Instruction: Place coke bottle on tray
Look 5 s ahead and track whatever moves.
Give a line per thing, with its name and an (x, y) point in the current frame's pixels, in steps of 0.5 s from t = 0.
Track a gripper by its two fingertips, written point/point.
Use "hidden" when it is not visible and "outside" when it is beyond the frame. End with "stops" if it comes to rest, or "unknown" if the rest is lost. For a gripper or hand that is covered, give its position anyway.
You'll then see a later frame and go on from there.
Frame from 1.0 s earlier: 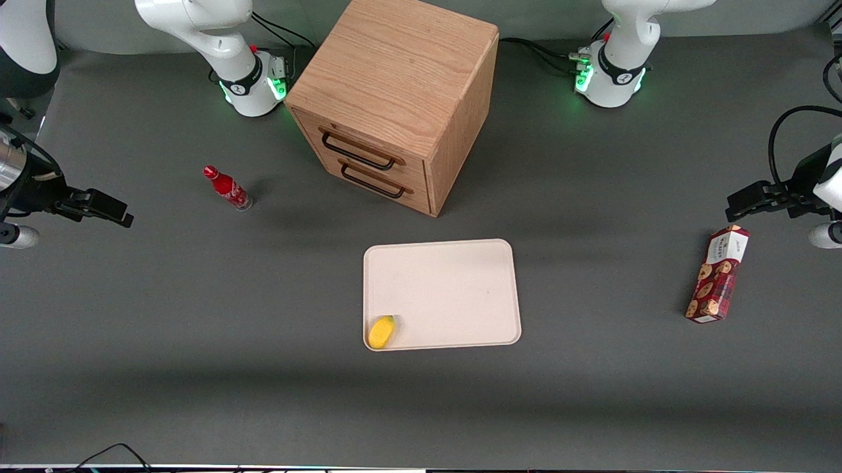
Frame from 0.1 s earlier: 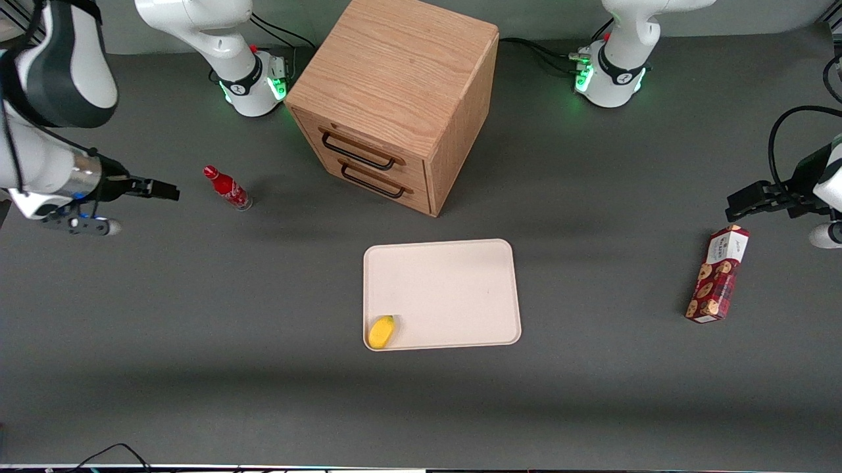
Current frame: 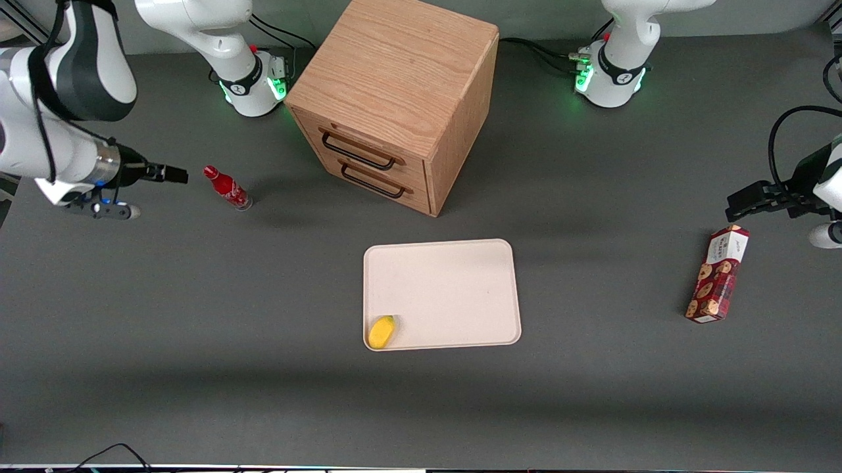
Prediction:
red coke bottle: (228, 188) (228, 188) (228, 188) (228, 190) (228, 192) (228, 195) (231, 207) (234, 219) (304, 241) (374, 265) (381, 279)
left gripper: (187, 180)/(185, 172) (202, 163)/(202, 154) (220, 172)/(221, 162) (219, 175)/(222, 166) (217, 177)/(222, 169) (214, 180)/(222, 172) (214, 191)/(223, 182) (214, 201)/(225, 192) (294, 226)/(304, 215) (374, 258)/(383, 246) (378, 277)/(384, 266)

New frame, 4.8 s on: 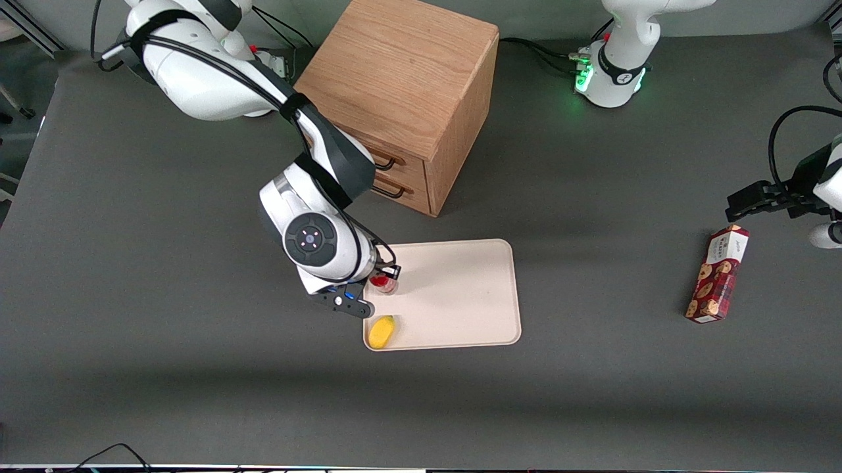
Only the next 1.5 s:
left gripper: (387, 280)/(393, 269) (357, 270)/(362, 259) (328, 261)/(331, 249) (309, 255)/(311, 243)

